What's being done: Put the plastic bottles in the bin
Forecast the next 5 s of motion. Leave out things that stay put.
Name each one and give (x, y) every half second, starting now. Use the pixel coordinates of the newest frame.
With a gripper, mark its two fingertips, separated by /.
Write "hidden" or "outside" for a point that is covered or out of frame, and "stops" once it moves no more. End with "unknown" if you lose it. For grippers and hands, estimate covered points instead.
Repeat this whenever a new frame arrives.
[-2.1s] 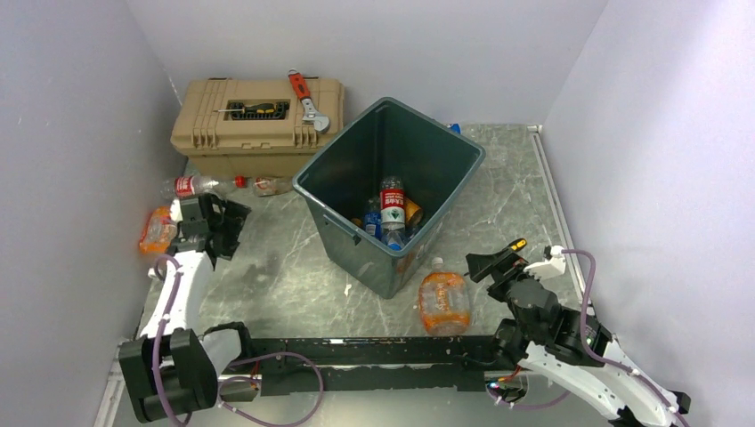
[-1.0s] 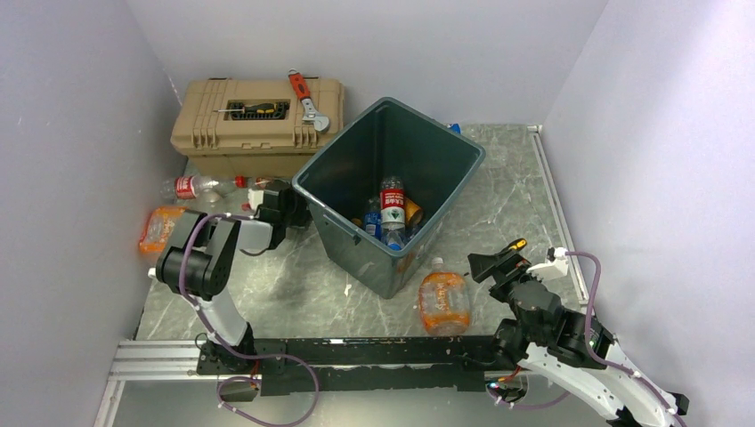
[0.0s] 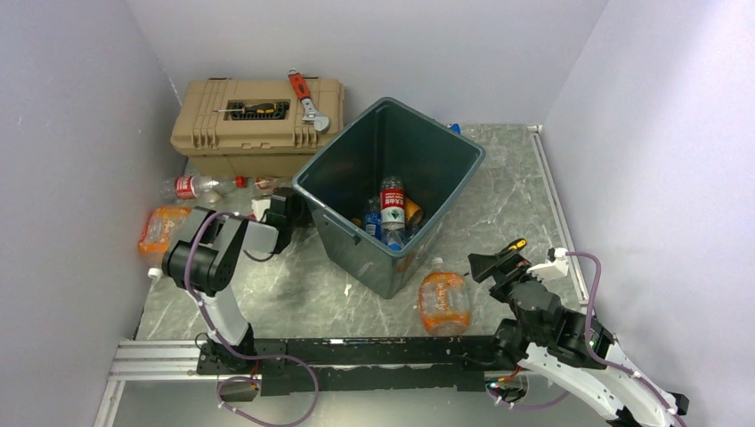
green-capped coffee bottle: hidden (278, 176) (232, 141) (262, 147) (314, 165) (354, 182) (336, 185) (342, 184) (348, 188) (388, 174) (439, 145)
robot's left gripper: (314, 208)/(314, 196) (254, 179)/(258, 166) (174, 153)/(181, 139) (213, 102)/(223, 100) (327, 89)/(327, 99) (335, 134)/(332, 149) (329, 135)/(327, 152) (339, 134)/(337, 150) (345, 138)/(342, 153) (307, 123)/(316, 162) (216, 178)/(252, 181)
robot's right gripper: (472, 255)/(494, 270) (477, 253)/(497, 269) (488, 240)/(510, 251) (444, 212)/(471, 194) (426, 178)/(452, 145) (367, 178)/(395, 146) (352, 193)/(373, 158) (332, 195)/(351, 164) (320, 192)/(332, 174) (383, 170)/(401, 153) (400, 133)/(426, 126)

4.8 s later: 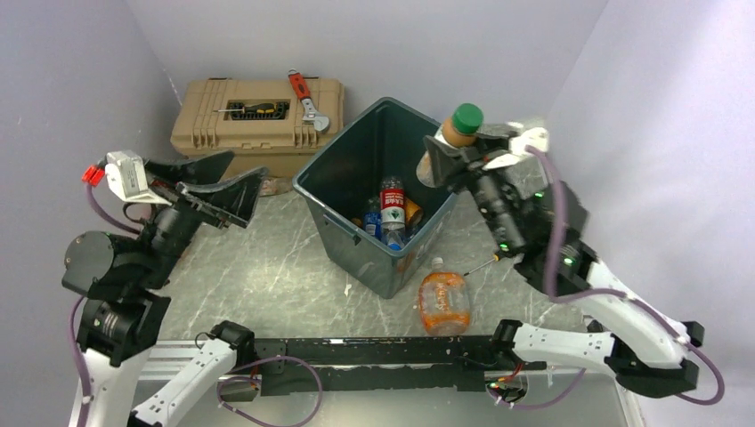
green-capped coffee bottle: (447, 146) (421, 141) (408, 147) hidden hidden hidden hidden hidden hidden hidden hidden
robot's left gripper: (234, 149)/(266, 163) (227, 205)/(262, 205) (242, 221)/(276, 221) (242, 220)/(276, 221) (246, 218)/(279, 217) (235, 196)/(271, 191) (224, 204)/(260, 196) (225, 205)/(260, 196) (229, 205)/(264, 197) stops
robot's right gripper: (424, 136)/(450, 128) (403, 127)/(427, 124) (395, 136)/(417, 133) (388, 139)/(422, 136) (451, 126)/(493, 125) (496, 164)/(536, 177) (499, 213)/(528, 235) (457, 259)/(483, 279) (453, 282)/(479, 304) (450, 287)/(466, 304) (457, 291)/(459, 293)

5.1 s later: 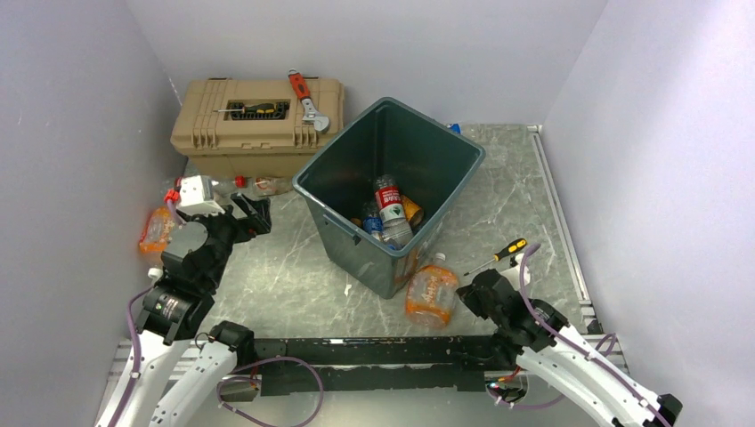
large orange-labelled bottle: (432, 295) (432, 295) (431, 295) (426, 295) (424, 296) (417, 295) (417, 294) (417, 293) (440, 274) (474, 248) (486, 205)
robot's right gripper: (460, 291)/(460, 291) (453, 275)/(475, 295) (439, 272)/(464, 288) (425, 291)/(449, 305) (426, 289)/(447, 304) (423, 287)/(441, 301) (433, 279)/(440, 287) (427, 289)/(436, 296) (441, 281)/(448, 286) (496, 251)/(503, 259) (511, 199)/(520, 202)

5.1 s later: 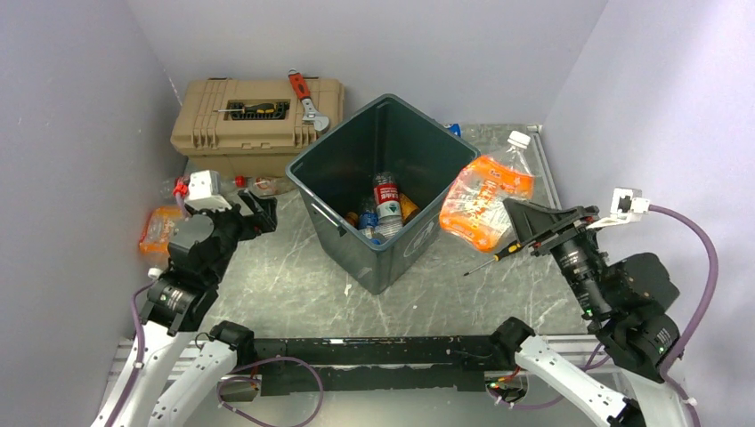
large orange-labelled bottle: (486, 198) (427, 232) (407, 244) (403, 237) (402, 229) (394, 209) (370, 141) (380, 122) (383, 144) (392, 192) (361, 203)
robot's left gripper: (240, 203)/(274, 198) (305, 141)/(326, 161) (370, 134)/(368, 164) (407, 166)/(405, 203) (420, 189)/(420, 203) (400, 163)/(404, 178) (346, 102)/(358, 121) (403, 92)/(415, 108) (395, 102)/(405, 110) (412, 157)/(420, 162) (393, 140)/(417, 158)
robot's right gripper: (507, 198)/(516, 199) (440, 233)/(443, 219) (428, 237)/(430, 222) (423, 228)/(425, 215) (423, 227)/(425, 214) (436, 246)/(444, 204) (474, 253)/(495, 226) (467, 251)/(490, 253) (471, 249)/(492, 262) stops

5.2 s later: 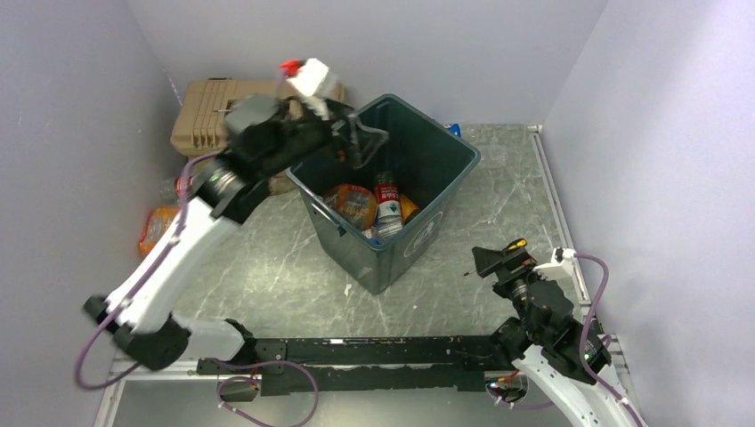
small clear white-capped bottle: hidden hidden hidden hidden hidden hidden hidden hidden (466, 205) (464, 216) (462, 233)
robot's left gripper: (355, 109)/(386, 133) (237, 143)/(275, 135) (209, 199)/(236, 173) (229, 215)/(255, 192) (236, 215)/(262, 193) (241, 222)/(265, 200) stops
robot's right gripper: (476, 248)/(496, 264) (481, 247)/(501, 269) (479, 243)/(502, 265) (497, 206)/(517, 233) (487, 180)/(500, 208) (456, 177)/(466, 199) (443, 182)/(452, 201) (447, 193)/(450, 202) (472, 193)/(477, 201) (494, 231)/(500, 240) (483, 253)/(494, 268)

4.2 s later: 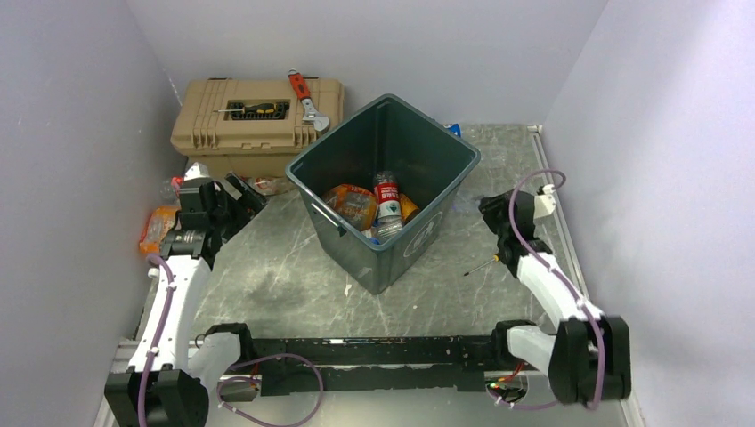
small clear white-capped bottle: (466, 205) (464, 222) (461, 239) (459, 241) (456, 242) (454, 242) (453, 239) (461, 231) (483, 210) (513, 190) (452, 203)
robot's left gripper: (241, 221)/(265, 199) (241, 219)/(264, 196) (244, 218)/(266, 196) (250, 218)/(272, 196) (257, 215)/(278, 196) (257, 214)/(278, 195) (258, 214)/(279, 195) (258, 214)/(279, 195) (256, 216)/(277, 197) (231, 175)/(255, 154) (304, 95)/(317, 103)
robot's right gripper: (484, 200)/(490, 209) (491, 249)/(497, 257) (479, 250)/(498, 275) (479, 238)/(504, 260) (454, 250)/(484, 263) (448, 251)/(479, 262) (442, 254)/(472, 263) (446, 256)/(463, 262) (465, 234)/(482, 243) (491, 211)/(508, 219) (445, 243)/(454, 225)

